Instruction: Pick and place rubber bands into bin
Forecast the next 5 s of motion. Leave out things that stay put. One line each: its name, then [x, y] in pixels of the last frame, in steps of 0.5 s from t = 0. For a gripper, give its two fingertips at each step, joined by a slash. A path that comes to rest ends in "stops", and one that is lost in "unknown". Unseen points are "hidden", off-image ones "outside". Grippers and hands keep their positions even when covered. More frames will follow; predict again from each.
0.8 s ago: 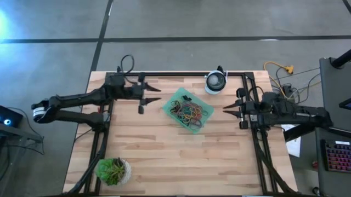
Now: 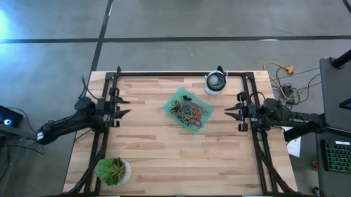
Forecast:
robot's left gripper: [136, 103]/[136, 109] [137, 109]/[137, 115] [139, 112]/[138, 117] [139, 112]/[138, 118] [138, 114]/[137, 120] [140, 111]/[139, 116] [141, 113]/[140, 118] [142, 114]/[142, 119] [140, 106]/[141, 111] [139, 106]/[140, 111] [141, 111]/[141, 116]

